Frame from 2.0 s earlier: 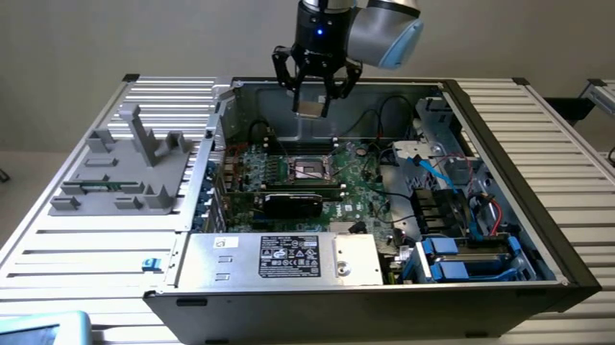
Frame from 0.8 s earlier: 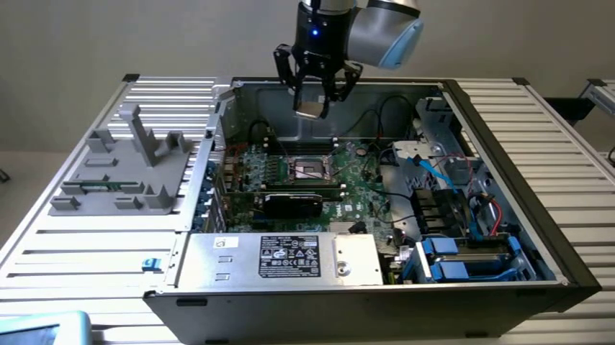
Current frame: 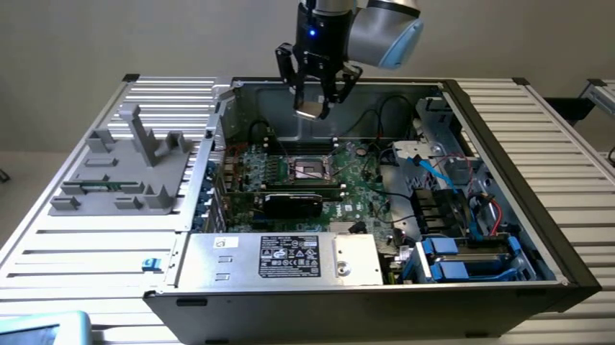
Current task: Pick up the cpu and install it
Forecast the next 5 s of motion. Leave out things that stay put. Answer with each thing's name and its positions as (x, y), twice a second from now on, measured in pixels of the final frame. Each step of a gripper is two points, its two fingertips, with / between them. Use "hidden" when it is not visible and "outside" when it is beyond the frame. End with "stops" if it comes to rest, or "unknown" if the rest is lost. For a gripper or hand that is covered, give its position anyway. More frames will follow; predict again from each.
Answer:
square silver CPU chip: (309, 110) (309, 111) (309, 112) (309, 112) (310, 114) (310, 116) (310, 118) (310, 120) (310, 122) stops
gripper: (323, 116)/(300, 107) (323, 116)/(301, 107) (323, 117)/(301, 107) (323, 118)/(302, 107) (323, 120)/(303, 108) (323, 121)/(303, 109) (323, 123)/(304, 111) (323, 125)/(304, 113) (323, 128)/(304, 115) stops

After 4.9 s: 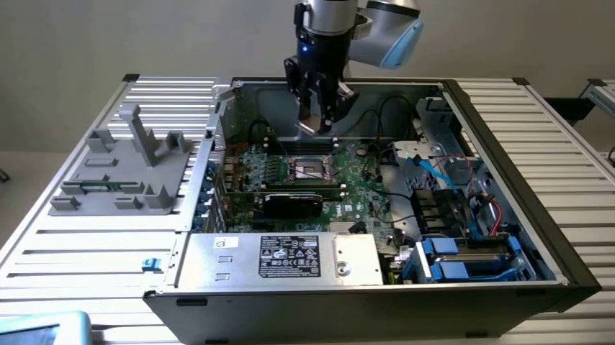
square silver CPU chip: (310, 125) (310, 127) (311, 129) (311, 131) (311, 132) (311, 134) stops
gripper: (323, 132)/(305, 119) (323, 134)/(306, 121) (323, 136)/(306, 123) (323, 138)/(307, 125) (323, 141)/(308, 127) (322, 142)/(309, 127) (322, 143)/(310, 127) stops

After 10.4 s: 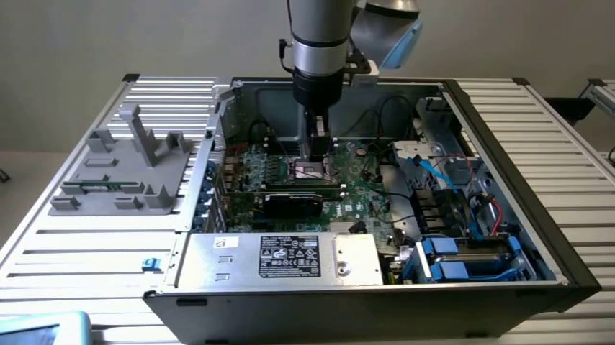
square silver CPU chip: (311, 150) (311, 152) (310, 153) (310, 156) (310, 158) (310, 159) stops
gripper: (315, 160)/(313, 142) (315, 162)/(312, 144) (313, 162)/(311, 144) (313, 165)/(311, 147) (313, 167)/(311, 149) (312, 168)/(311, 150) (311, 169)/(310, 151) stops

